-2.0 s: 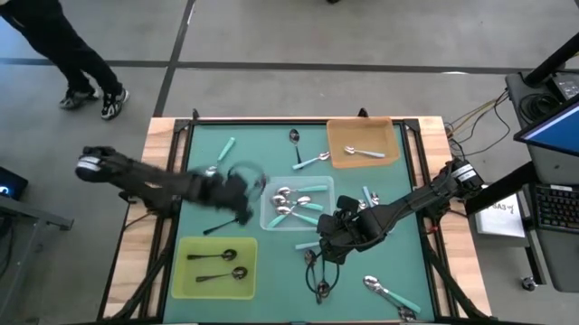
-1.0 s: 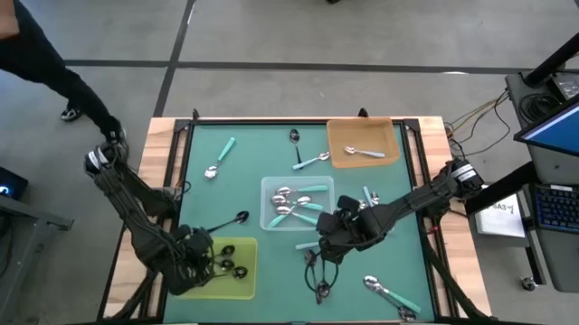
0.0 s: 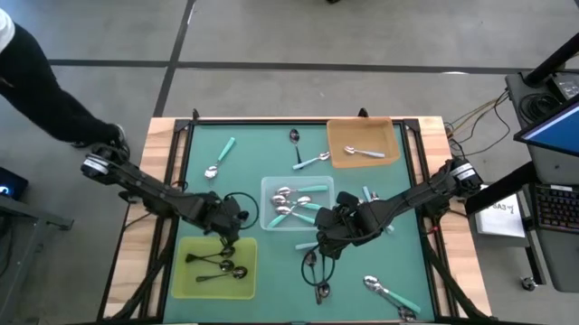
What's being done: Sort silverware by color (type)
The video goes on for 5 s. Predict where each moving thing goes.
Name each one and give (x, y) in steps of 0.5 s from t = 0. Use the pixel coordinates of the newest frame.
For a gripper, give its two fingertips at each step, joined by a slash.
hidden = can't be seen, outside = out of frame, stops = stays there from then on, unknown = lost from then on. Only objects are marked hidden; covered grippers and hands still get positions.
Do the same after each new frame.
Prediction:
black spoon: (228, 223) (229, 215) (231, 208) (227, 246) (221, 262) (215, 262) stops
small blue-handled spoon: (372, 213) (372, 213) (372, 213) (372, 213) (372, 213) (372, 213) (373, 213) (377, 212) (367, 204) (360, 166) (366, 133)
robot's left gripper: (227, 217)/(230, 223) (222, 219)/(224, 223) (230, 210)/(230, 210) (236, 242)/(236, 242) (216, 258)/(217, 262) (225, 257)/(227, 265) (232, 256)/(234, 264) (233, 248)/(235, 256) (232, 248)/(234, 256) (235, 243)/(237, 251) (235, 241)/(238, 249)
robot's right gripper: (326, 226)/(329, 219) (326, 226)/(329, 219) (326, 226)/(329, 219) (329, 238)/(333, 231) (346, 251)/(350, 245) (381, 226)/(386, 221) (382, 222)/(387, 218) (384, 221)/(387, 218) (375, 220)/(376, 219) (360, 182)/(362, 181) (379, 139)/(380, 139)

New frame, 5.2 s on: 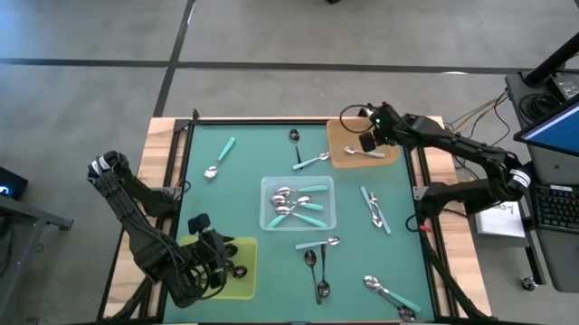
small blue-handled spoon: (369, 126) (356, 148) (356, 149) (352, 148) stops
small blue-handled spoon: (371, 207) (371, 207) (371, 207) (371, 206) (372, 206) (368, 204) hidden hidden hidden (354, 137) (354, 137)
robot's right gripper: (377, 134)/(380, 133) (360, 169)/(368, 165) (366, 210)/(373, 205) (367, 206)/(373, 201) (366, 207)/(368, 206) (364, 204)/(364, 203) (364, 157)/(365, 156) (372, 129)/(373, 129) (360, 142)/(365, 139) (369, 198)/(372, 194) (376, 209)/(380, 206)

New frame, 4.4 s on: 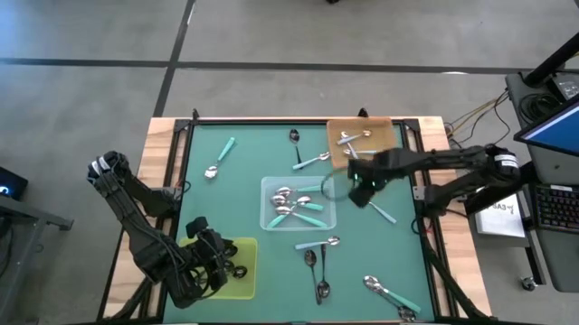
small blue-handled spoon: (378, 209) (378, 209) (378, 209) (377, 208) (368, 189) (356, 144) (365, 144) stops
mint-handled spoon: (220, 158) (220, 158) (220, 158) (220, 158) (220, 158) (220, 158) (220, 158) (220, 158) (220, 158) (220, 158) (240, 168)
robot's left gripper: (233, 243)/(236, 250) (234, 242)/(237, 250) (234, 242)/(237, 250) (235, 242)/(237, 250) (239, 229)/(242, 237) (241, 219)/(245, 227) (228, 195)/(233, 201) (206, 166)/(211, 170) (214, 149)/(220, 151) (218, 157)/(223, 160) (225, 153)/(226, 154)
robot's right gripper: (365, 190)/(368, 187) (377, 207)/(380, 203) (374, 207)/(378, 203) (373, 207)/(373, 207) (359, 193)/(359, 193) (357, 136)/(357, 136) (359, 128)/(362, 127) (339, 140)/(345, 135) (331, 151)/(336, 146) (331, 151)/(336, 146) (331, 160)/(335, 155)

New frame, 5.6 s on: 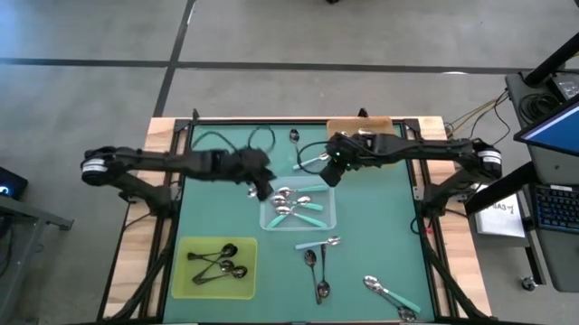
mint-handled spoon: (265, 181) (299, 194) stops
robot's left gripper: (274, 174)/(275, 176) (287, 180)/(290, 185) (291, 160)/(295, 164) (294, 155)/(298, 159) (293, 152)/(297, 156) (272, 157)/(276, 162) (255, 154)/(259, 159) (242, 148)/(246, 153) (228, 144)/(232, 149) (220, 144)/(225, 149) (233, 156)/(238, 160)
robot's right gripper: (329, 165)/(334, 160) (338, 169)/(342, 164) (339, 169)/(343, 164) (342, 170)/(345, 165) (344, 169)/(347, 164) (323, 163)/(326, 157) (299, 153)/(303, 150) (295, 148)/(301, 144) (298, 147)/(303, 143) (306, 148)/(306, 147) (298, 140)/(298, 140)

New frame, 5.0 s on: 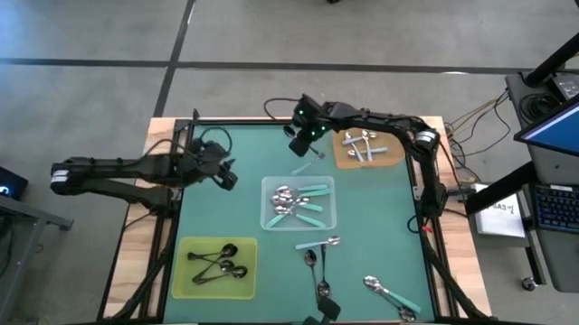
black spoon: (301, 141) (274, 139) (268, 142) (264, 146) (259, 151) (255, 194) (223, 233) (220, 254) (215, 262) stops
small blue-handled spoon: (308, 164) (304, 177) stops
robot's left gripper: (230, 154)/(235, 159) (249, 154)/(252, 159) (255, 149)/(259, 153) (266, 147)/(270, 152) (265, 147)/(265, 147) (266, 190)/(266, 190) (232, 245)/(232, 245) (215, 255)/(215, 255) (210, 252)/(212, 256) (209, 238)/(210, 243) (209, 234)/(210, 239)
robot's right gripper: (299, 141)/(299, 141) (271, 137)/(271, 137) (256, 147)/(256, 147) (254, 150)/(254, 150) (255, 150)/(255, 149) (295, 148)/(294, 143) (307, 157)/(307, 154) (307, 162)/(307, 157) (311, 177)/(310, 171) (308, 182)/(307, 175) (305, 181)/(304, 176)

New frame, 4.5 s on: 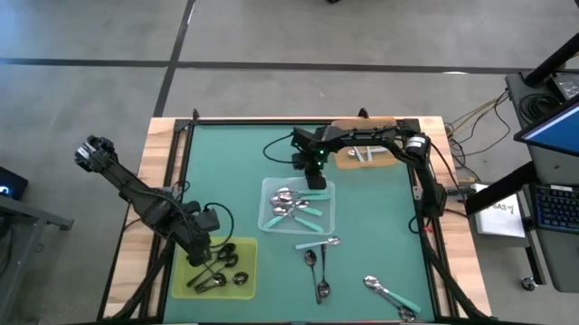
small blue-handled spoon: (304, 178) (304, 178) (305, 176) (315, 147) (334, 132) (354, 135) (360, 143) stops
robot's left gripper: (209, 238)/(210, 242) (209, 234)/(210, 239) (208, 231)/(209, 235) (219, 212)/(220, 217) (224, 200)/(226, 204) (226, 192)/(228, 196) (226, 189)/(229, 193) (231, 187)/(234, 191) (233, 187)/(236, 191) (233, 188)/(236, 192) (233, 193)/(236, 197)
robot's right gripper: (307, 181)/(306, 175) (305, 181)/(304, 176) (305, 177)/(305, 177) (306, 149)/(306, 149) (340, 131)/(340, 130) (351, 133)/(352, 132) (361, 139)/(364, 135) (351, 159)/(355, 154) (360, 218)/(363, 213) (388, 266)/(392, 261) (392, 294)/(397, 289)

